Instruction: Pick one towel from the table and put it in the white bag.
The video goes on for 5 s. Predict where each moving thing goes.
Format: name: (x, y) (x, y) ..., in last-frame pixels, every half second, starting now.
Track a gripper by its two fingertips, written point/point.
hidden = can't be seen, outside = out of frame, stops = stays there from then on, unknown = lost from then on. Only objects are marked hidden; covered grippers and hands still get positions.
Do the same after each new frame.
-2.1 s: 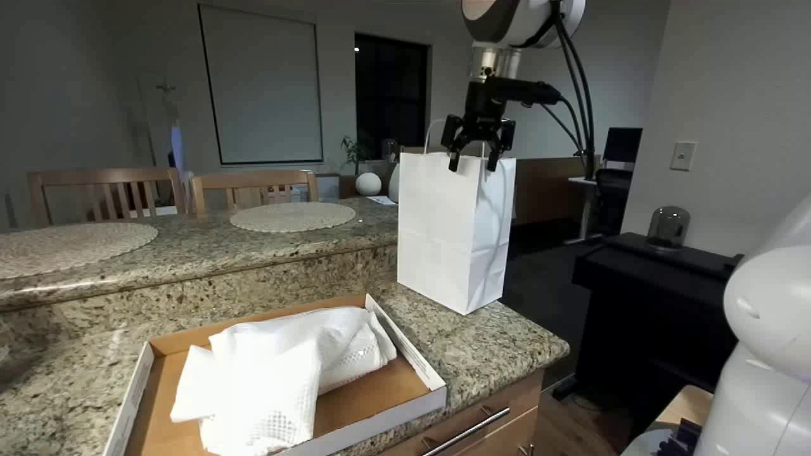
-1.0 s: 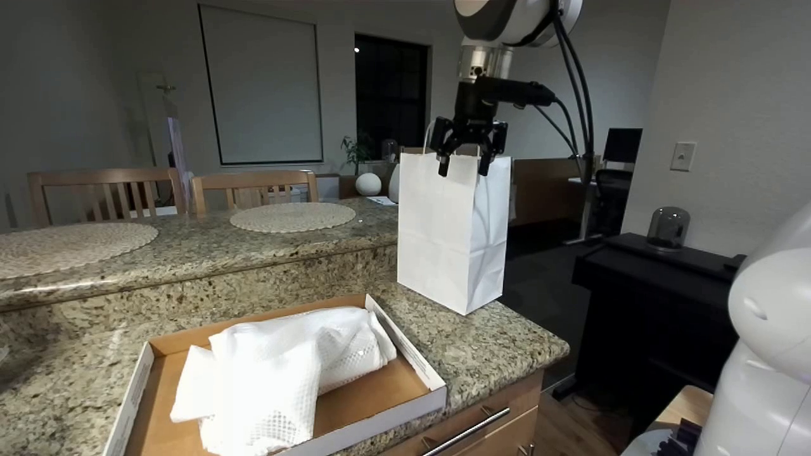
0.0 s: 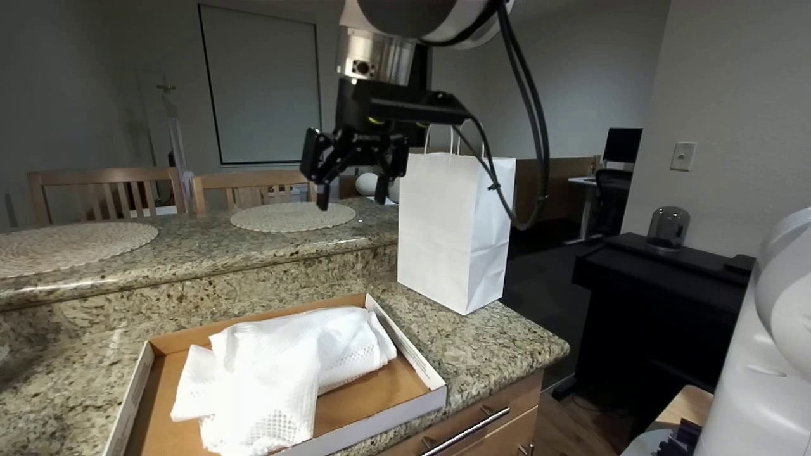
white textured towel: (253, 384) (253, 384) (253, 384) (247, 389) (242, 388) (240, 386) (245, 384) (245, 384) (243, 384) (238, 387) (232, 389)
gripper: (378, 203)/(326, 208) (313, 297)/(251, 311) (299, 340)/(244, 367) (280, 367)/(241, 390) (266, 376)/(253, 383) (238, 348)/(232, 351) (228, 265)/(218, 268) (279, 319)/(241, 332) (273, 328)/(211, 347) (262, 352)/(224, 366) (229, 358)/(219, 361)

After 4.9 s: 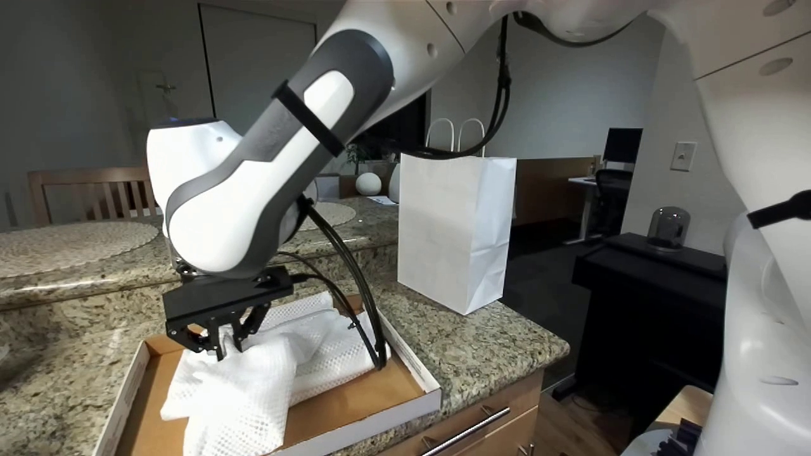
white textured towel: (234, 389) (224, 390) (218, 390) (218, 390) (218, 390) (212, 399) (208, 402) (204, 396) (158, 339) (166, 216) (247, 49)
gripper: (240, 356)/(222, 363) (205, 322)/(196, 324) (194, 212)/(188, 213) (236, 302)/(204, 311) (222, 330)/(157, 348) (225, 357)/(172, 379) (207, 360)/(185, 370) (200, 358)/(193, 360) (171, 278)/(163, 279) (180, 160)/(171, 160) outside

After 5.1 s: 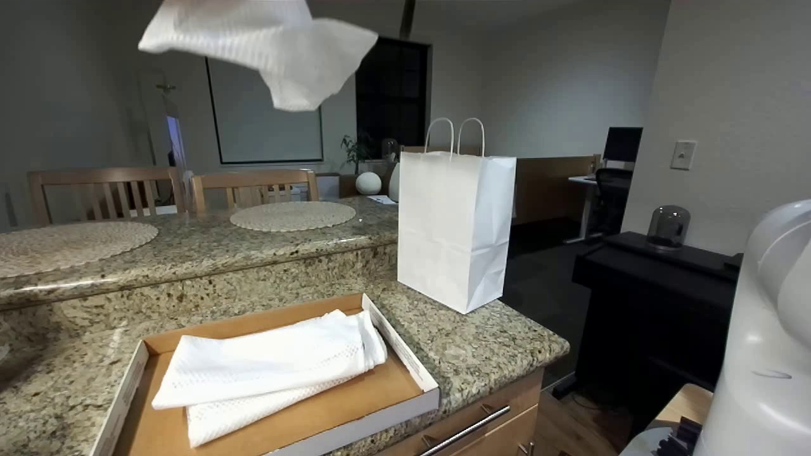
white textured towel: (260, 25) (411, 6) (438, 38) (456, 74) (476, 80) (498, 103) (511, 124) (510, 140) (499, 168) (502, 175) (506, 173)
gripper: outside outside outside (432, 47)/(429, 46) (452, 51)/(449, 50) (475, 73)/(473, 71) (491, 96)/(488, 95) (496, 108)/(494, 108) (471, 157)/(469, 158) (488, 158)/(486, 159) (489, 154)/(487, 155)

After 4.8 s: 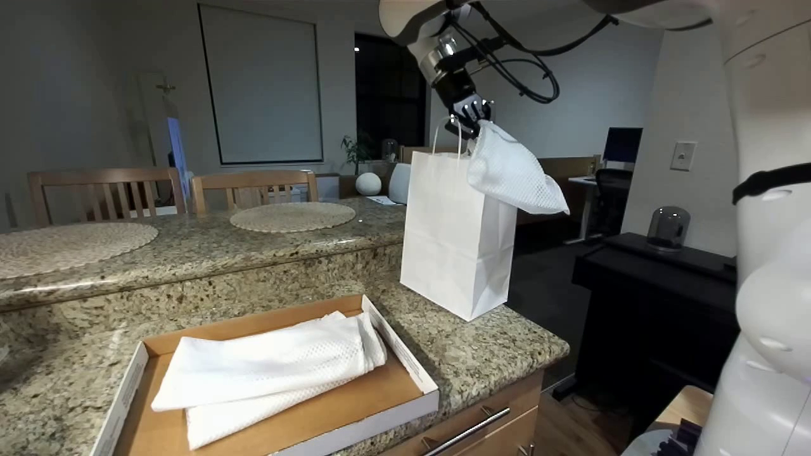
white textured towel: (508, 171) (502, 175) (494, 177) stops
gripper: (492, 149)/(490, 151) (485, 167)/(483, 168) (470, 183)/(468, 184) (458, 182)/(448, 188) (451, 140)/(425, 152) (446, 108)/(411, 113) (471, 83)/(432, 78) (494, 98)/(452, 84) (516, 155)/(478, 133) (561, 198)/(523, 170) (544, 165)/(510, 136)

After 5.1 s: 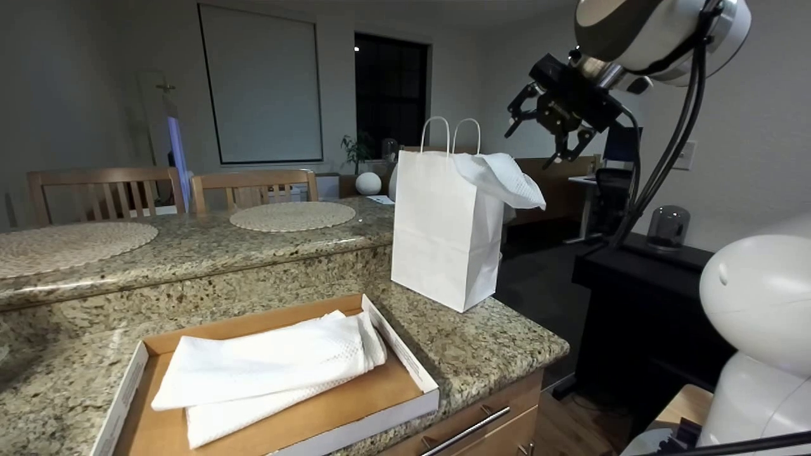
gripper: (542, 169)/(508, 140) (532, 204)/(500, 177) (521, 219)/(492, 191) (501, 220)/(480, 197) (494, 218)/(487, 210) (491, 208)/(488, 204) (507, 165)/(503, 161) (503, 123)/(499, 119) (513, 176)/(499, 163) (555, 224)/(524, 199) (573, 199)/(544, 167)

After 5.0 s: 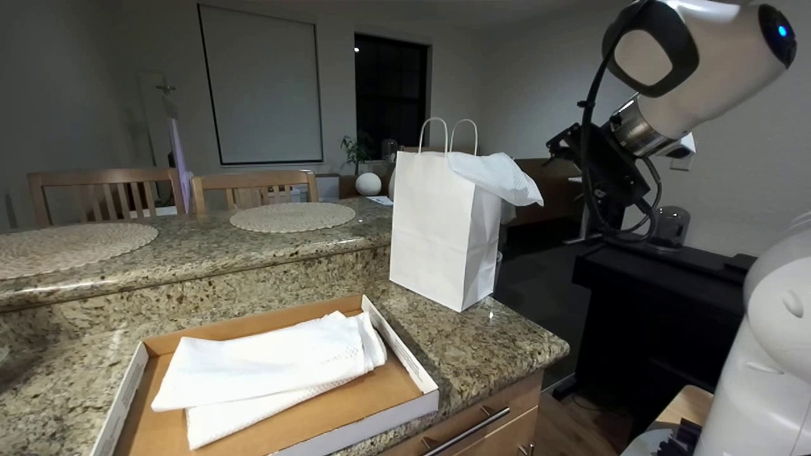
white textured towel: (487, 177) (487, 177) (487, 177) (484, 175) (473, 171) (466, 167) (459, 158) (453, 149) (453, 163) (470, 187) (476, 202)
white paper bag: (445, 229) (445, 229) (445, 229) (445, 229) (442, 228) (442, 228) (454, 232) (466, 235) (461, 237) (469, 240) (470, 240)
gripper: (573, 199)/(544, 167) (544, 207)/(520, 173) (529, 211)/(506, 177) (522, 187)/(502, 152) (497, 180)/(483, 157) (487, 158)/(483, 152) (475, 127)/(472, 123) (453, 116)/(451, 113) (453, 148)/(451, 147) (472, 194)/(463, 191) (482, 195)/(456, 189)

